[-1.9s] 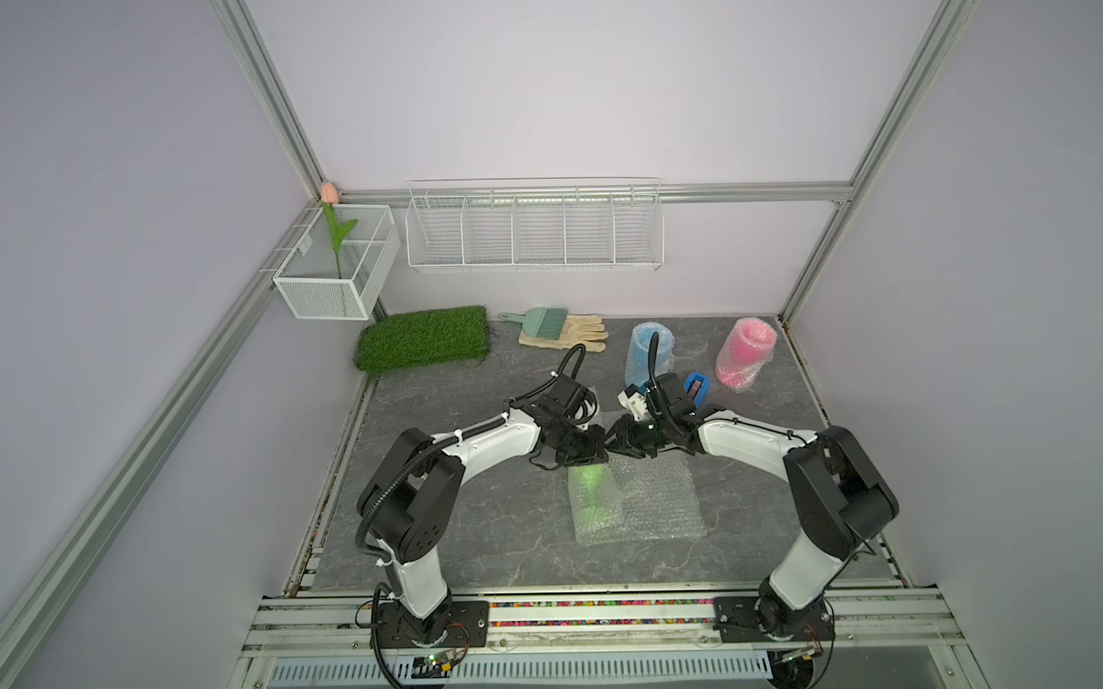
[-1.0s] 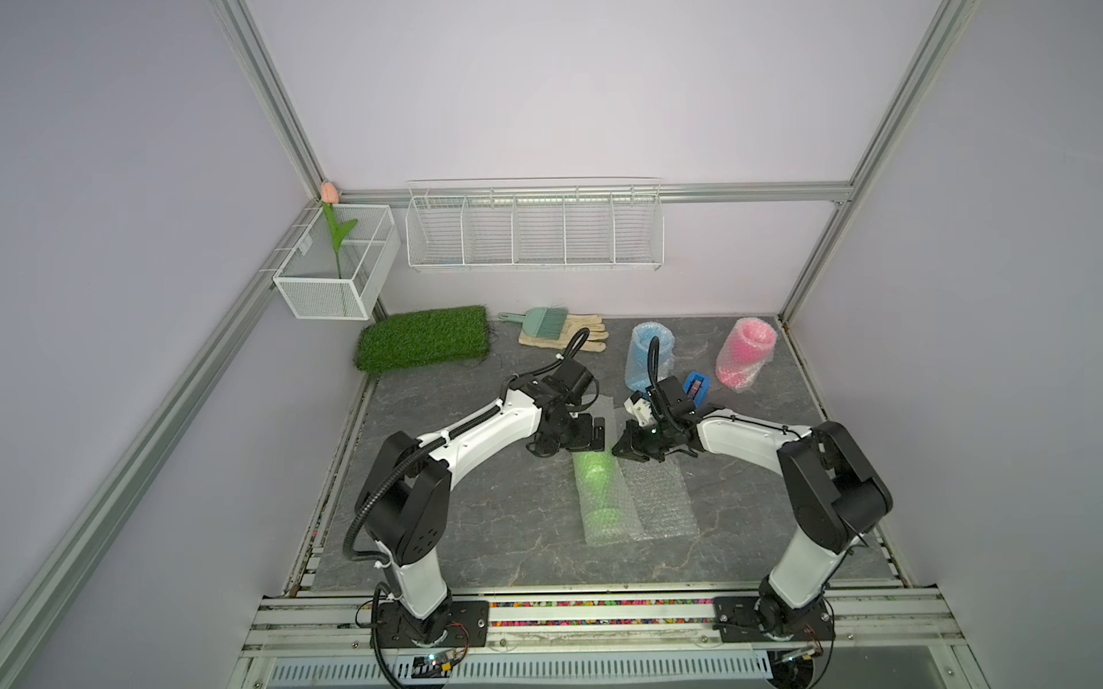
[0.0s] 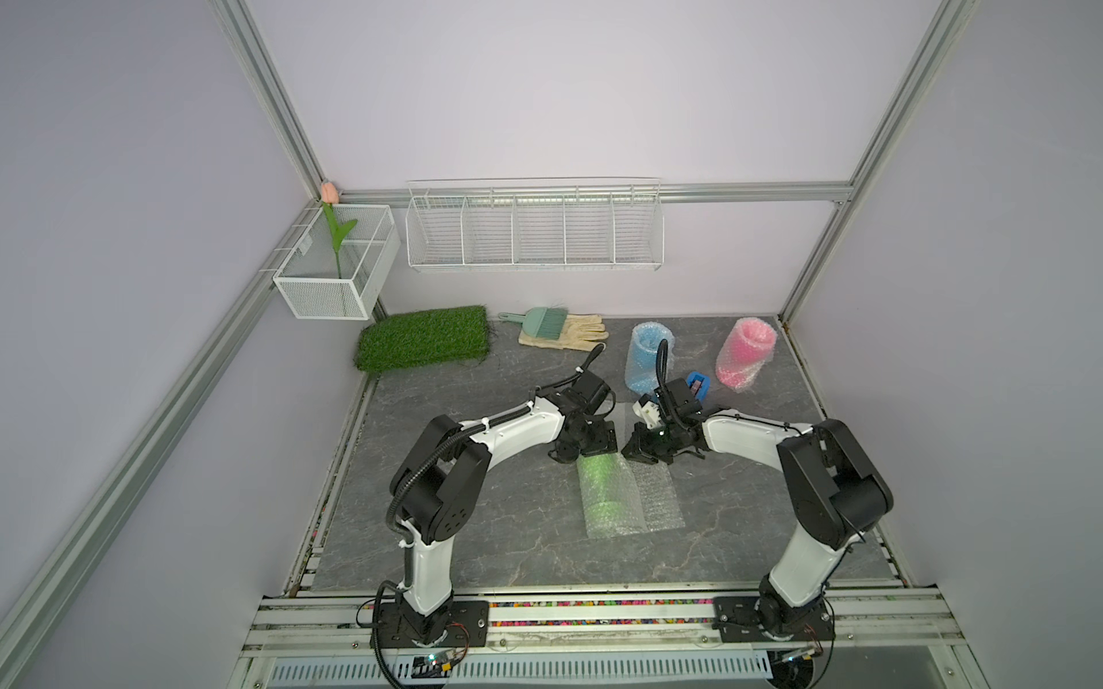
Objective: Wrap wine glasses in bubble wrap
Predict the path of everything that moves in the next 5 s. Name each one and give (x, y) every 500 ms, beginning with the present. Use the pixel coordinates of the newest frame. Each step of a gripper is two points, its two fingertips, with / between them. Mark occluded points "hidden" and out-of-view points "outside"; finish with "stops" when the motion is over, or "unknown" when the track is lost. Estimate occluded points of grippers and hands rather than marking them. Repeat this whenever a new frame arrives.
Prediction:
green wine glass: (603, 487) (580, 494) (563, 499) (559, 498) (567, 496) (573, 496) stops
clear bubble wrap sheet: (627, 472) (607, 476) (592, 480) (587, 483) (590, 486) (594, 486) (594, 486) (591, 486) (588, 485) stops
robot's left gripper: (578, 455)/(613, 448) (562, 462)/(593, 457) (550, 467)/(575, 458) (544, 463)/(571, 459) (556, 461)/(586, 462) stops
robot's right gripper: (621, 456)/(622, 456) (615, 462)/(624, 464) (574, 512)/(578, 512) (586, 524)/(590, 524) (618, 482)/(627, 484) (612, 479)/(630, 483) (600, 488)/(621, 494) (598, 501)/(609, 505) (588, 516)/(599, 517) (556, 511)/(582, 508) (578, 510)/(581, 509)

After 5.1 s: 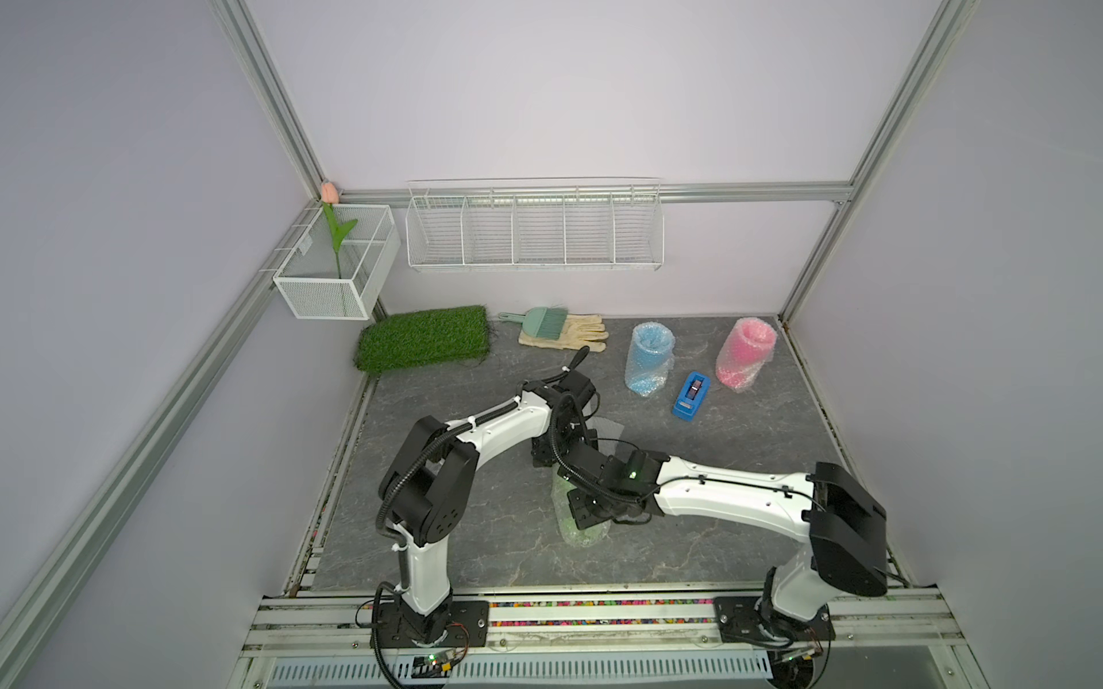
robot's left gripper: (552, 464)/(592, 459) (517, 448)/(559, 438) (495, 470)/(534, 463) (511, 411)/(549, 411) (533, 447)/(547, 447) (529, 449)/(530, 449) (514, 479)/(515, 479) (523, 420)/(542, 428) (556, 453)/(559, 483) (561, 486)/(558, 508) (559, 486)/(556, 508)
robot's right gripper: (581, 509)/(583, 509) (609, 524)/(610, 522) (621, 524)/(622, 522) (633, 518)/(633, 516) (636, 509)/(636, 507) (635, 499)/(635, 498) (634, 492)/(635, 491) stops

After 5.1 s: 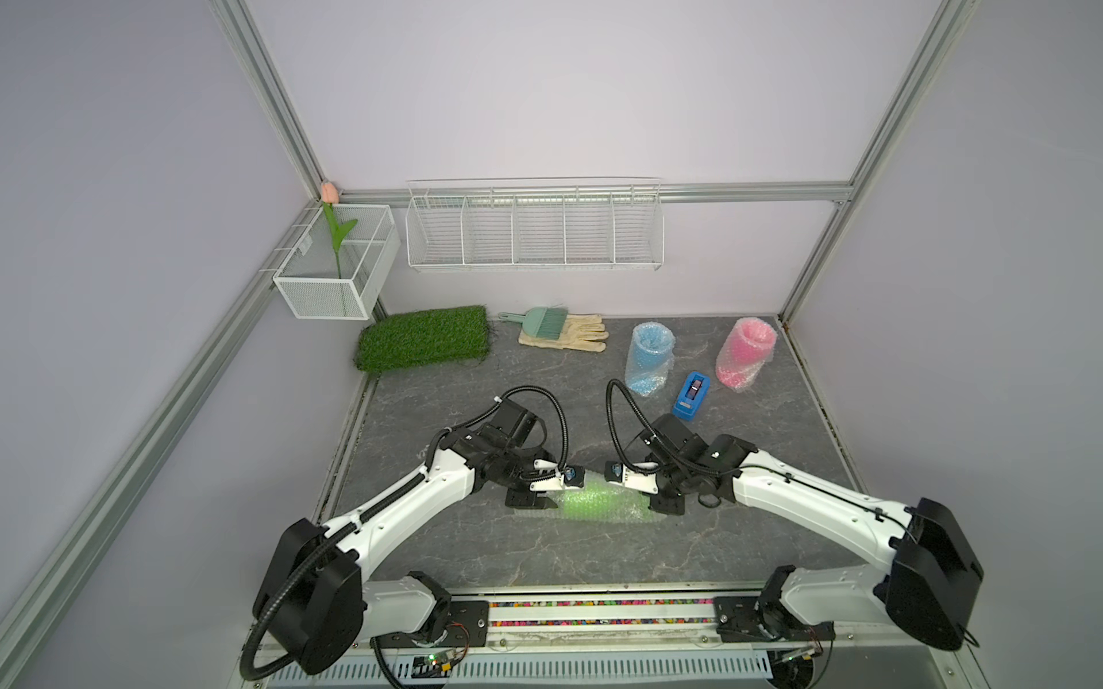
robot's left gripper: (559, 478)/(555, 506) (565, 461)/(559, 500) (562, 485)/(561, 492) (551, 487)/(551, 488) (544, 492)/(543, 493) stops
robot's right gripper: (643, 492)/(643, 490) (643, 493)/(643, 492) (643, 493)/(643, 492) (641, 491)/(645, 468) (679, 415)/(696, 417) (689, 395)/(694, 403) (685, 392)/(686, 395) (689, 378)/(690, 379) (672, 403)/(672, 403) (645, 452)/(649, 458) (648, 428)/(657, 440)

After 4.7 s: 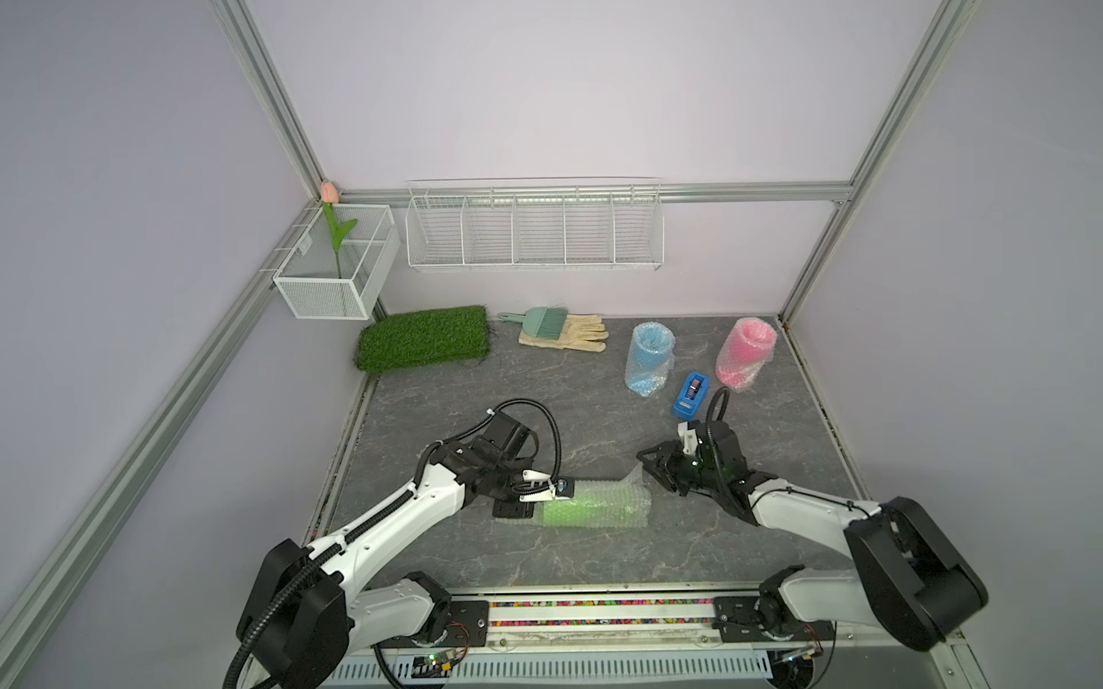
robot's right gripper: (638, 455)/(644, 465) (671, 414)/(680, 427) (679, 411)/(688, 424) (673, 411)/(675, 415) (679, 415)/(679, 416) (683, 424)/(683, 425) (677, 387)/(678, 387) (630, 434)/(631, 433) (605, 502)/(605, 500) (580, 498)/(580, 497) (584, 476)/(585, 475)

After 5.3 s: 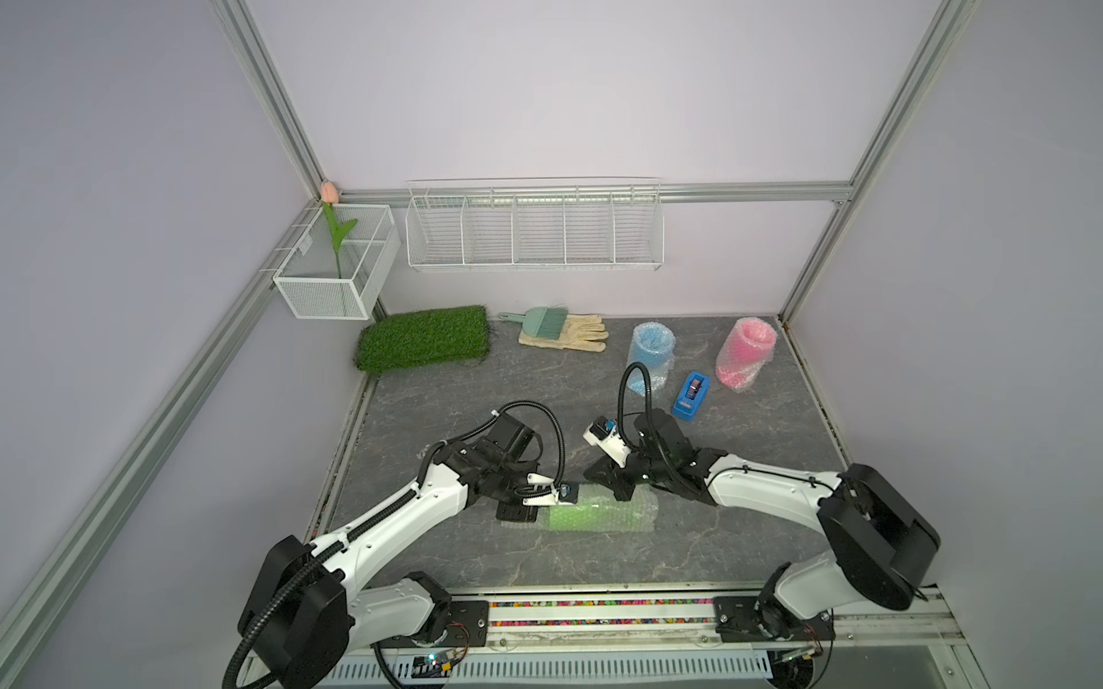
green wine glass: (582, 512) (579, 517) (578, 518) (577, 518) (579, 520) (588, 496) (588, 503) (589, 510) (578, 507) (563, 496) (568, 489)
clear bubble wrap sheet: (579, 508) (576, 515) (576, 516) (576, 517) (576, 518) (577, 487) (582, 495) (587, 503) (578, 501) (563, 493) (569, 484)
robot's left gripper: (546, 503)/(546, 504) (543, 507)/(543, 508) (543, 507)/(543, 508) (543, 507)/(542, 507) (542, 474)/(539, 508) (509, 450)/(525, 509) (504, 456)/(522, 517) (521, 492)/(525, 516) (520, 498)/(520, 500) (537, 475)/(537, 477) (557, 460)/(557, 461)
robot's right gripper: (585, 476)/(585, 475) (605, 492)/(614, 482) (619, 481)/(635, 459) (611, 528)/(612, 503) (615, 514)/(615, 512) (626, 493)/(626, 492) (638, 504)/(638, 502) (645, 505)/(645, 503) (618, 503)/(618, 501) (573, 499)/(574, 498) (575, 496)/(575, 495)

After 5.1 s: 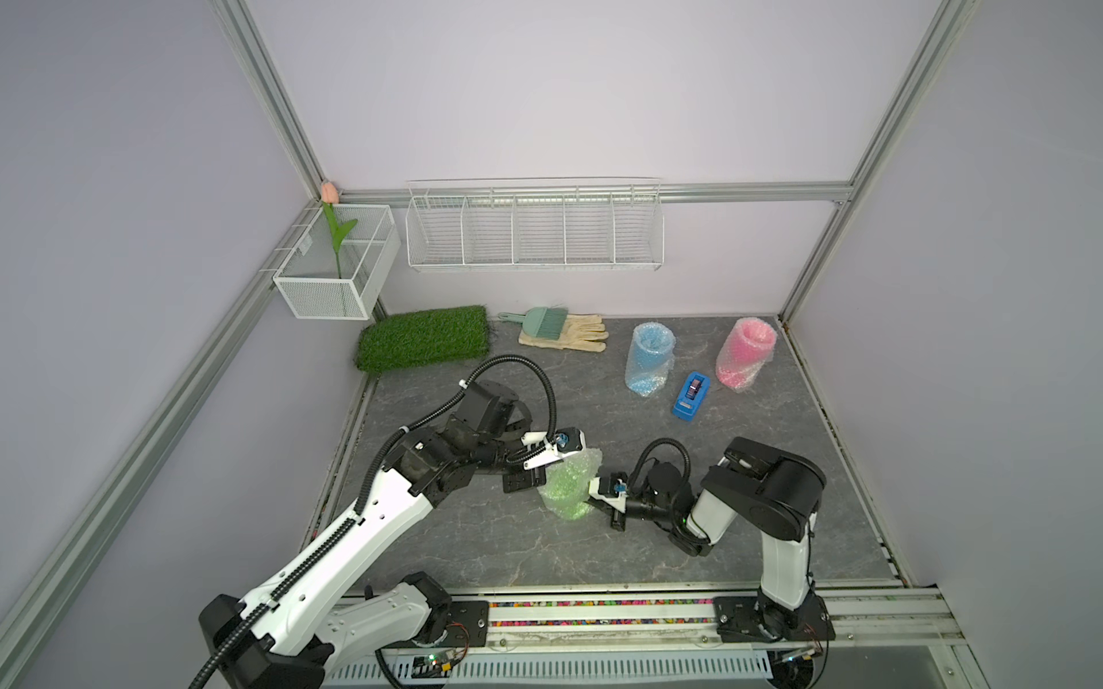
green wine glass: (569, 487) (569, 487) (570, 487) (574, 484) (574, 484) (574, 483) (574, 482) (574, 481) (574, 481) (569, 444) (564, 407)
clear bubble wrap sheet: (570, 482) (569, 484) (570, 484) (574, 481) (574, 482) (574, 481) (574, 480) (574, 480) (574, 479) (569, 442) (565, 405)
robot's left gripper: (560, 458)/(560, 459) (571, 472)/(571, 473) (575, 466)/(575, 475) (571, 437)/(574, 459) (582, 467)/(583, 468) (589, 467)/(589, 475) (567, 421)/(577, 441) (534, 435)/(557, 443) (546, 464)/(556, 465) (548, 435)/(550, 435) (543, 356)/(544, 356)
robot's right gripper: (576, 497)/(576, 495) (578, 494)/(579, 493) (579, 492)/(580, 491) (580, 492)/(580, 491) (580, 493)/(580, 491) (581, 492)/(581, 491) (581, 491)/(581, 490) (581, 491)/(581, 490) (580, 491)/(581, 490) (592, 491)/(598, 474) (604, 472)/(614, 455)

